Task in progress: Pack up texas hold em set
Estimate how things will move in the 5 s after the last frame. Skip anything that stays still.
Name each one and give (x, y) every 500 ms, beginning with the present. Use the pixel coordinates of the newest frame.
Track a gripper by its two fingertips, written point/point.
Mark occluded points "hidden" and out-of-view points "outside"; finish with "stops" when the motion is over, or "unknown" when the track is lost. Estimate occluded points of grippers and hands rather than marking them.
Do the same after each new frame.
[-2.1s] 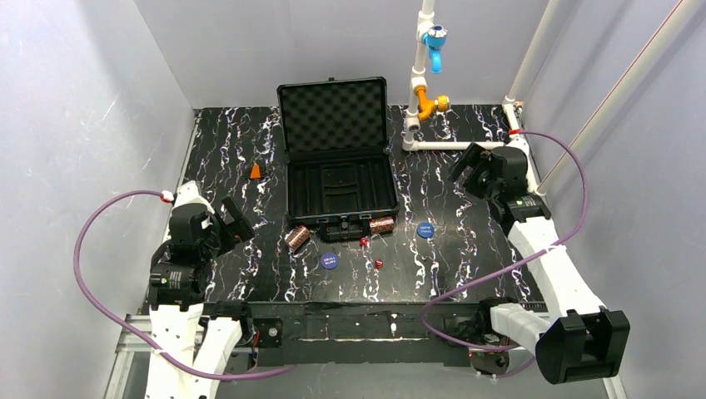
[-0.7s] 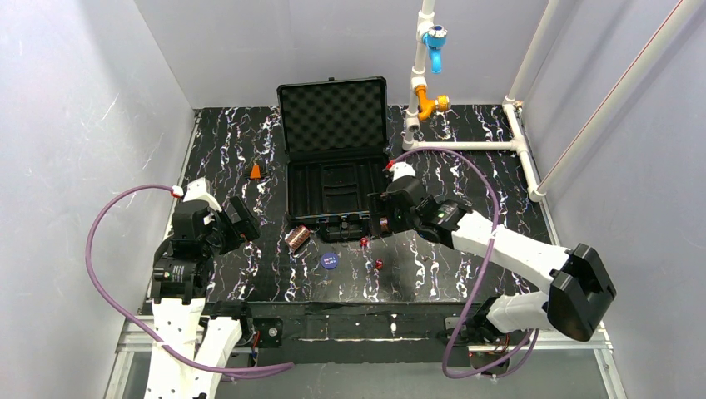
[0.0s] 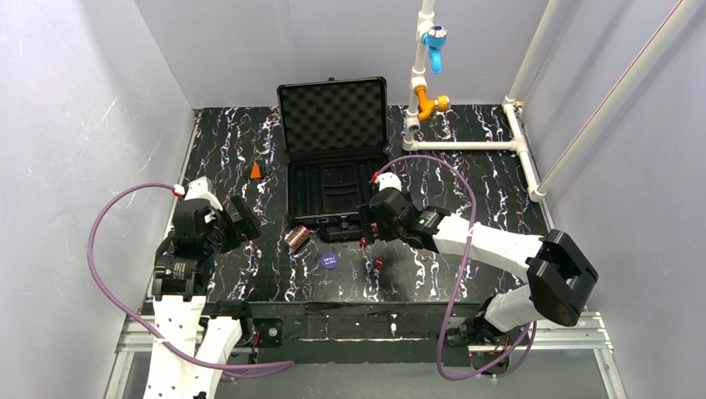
brown poker chip stack: (382, 225) hidden hidden hidden hidden hidden hidden hidden (398, 253) (402, 263) (402, 265)
right gripper: (367, 242)/(386, 240) (367, 244)/(385, 240) (366, 243)/(383, 237) (365, 241)/(382, 234) (365, 239)/(381, 235) (367, 239)/(383, 238) (370, 242)/(388, 241) (374, 246)/(392, 244) (377, 250)/(397, 247) (389, 269)/(412, 266) (393, 273)/(415, 269)

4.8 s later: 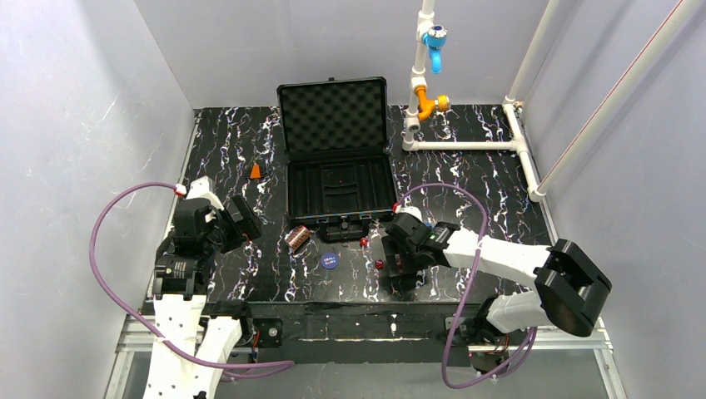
brown poker chip stack: (402, 265) hidden hidden (358, 225) (356, 223) (355, 220) (354, 220) (352, 220) (351, 219) (348, 217) (341, 212)
left gripper: (260, 235)/(238, 196) (260, 235)/(238, 196) (280, 229)/(257, 197) (301, 222)/(276, 198) (325, 225)/(305, 203) (349, 230)/(333, 207) (360, 233)/(345, 211) (360, 234)/(346, 213) (357, 232)/(346, 214) (351, 229)/(344, 211) (343, 222)/(337, 206)
right gripper: (392, 274)/(415, 271) (395, 271)/(415, 267) (374, 254)/(390, 242) (352, 236)/(365, 217) (349, 239)/(362, 215) (347, 242)/(360, 213) (346, 244)/(359, 212) (345, 244)/(359, 211) (350, 242)/(364, 210) (359, 240)/(374, 207) (368, 237)/(386, 207)

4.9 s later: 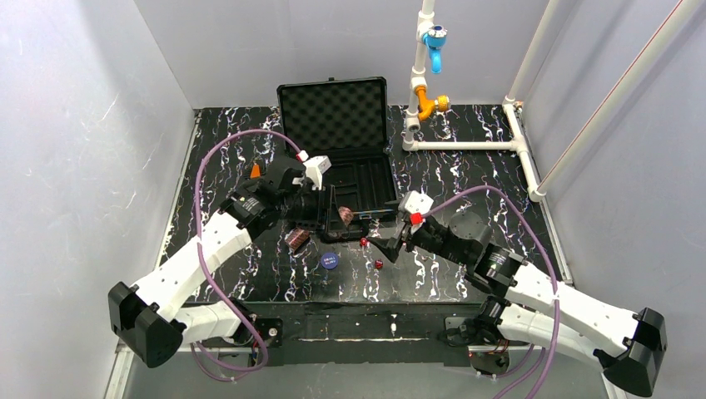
brown poker chip stack: (345, 215) (323, 201) (301, 186) (298, 177) (297, 175) (299, 177) (299, 177) hidden hidden hidden hidden
left gripper: (346, 226)/(342, 208) (328, 206)/(318, 196) (309, 187)/(294, 183) (309, 176)/(292, 173) (310, 173)/(291, 170) (318, 172)/(292, 168) (308, 178)/(290, 174) (308, 184)/(289, 181) (308, 184)/(290, 182) (308, 182)/(290, 180) (312, 180)/(292, 177)
right gripper: (366, 238)/(383, 206) (376, 235)/(398, 211) (386, 232)/(412, 216) (394, 231)/(420, 218) stops

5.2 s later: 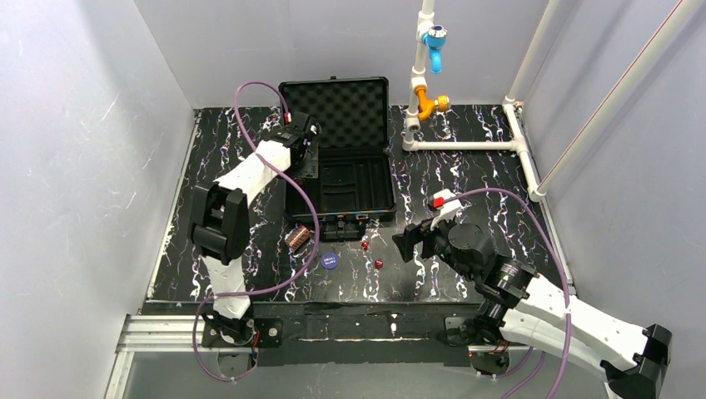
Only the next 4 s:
left gripper: (314, 179)/(293, 175) (305, 187)/(289, 182) (284, 223)/(279, 205) (273, 244)/(265, 209) (267, 252)/(257, 210) (264, 254)/(251, 212) stops
right gripper: (393, 237)/(417, 224) (388, 240)/(412, 229) (386, 256)/(404, 252) (369, 260)/(388, 256) (333, 255)/(351, 251) (302, 248)/(319, 248) (293, 244)/(311, 247) (293, 243)/(310, 243) (293, 242)/(310, 239)

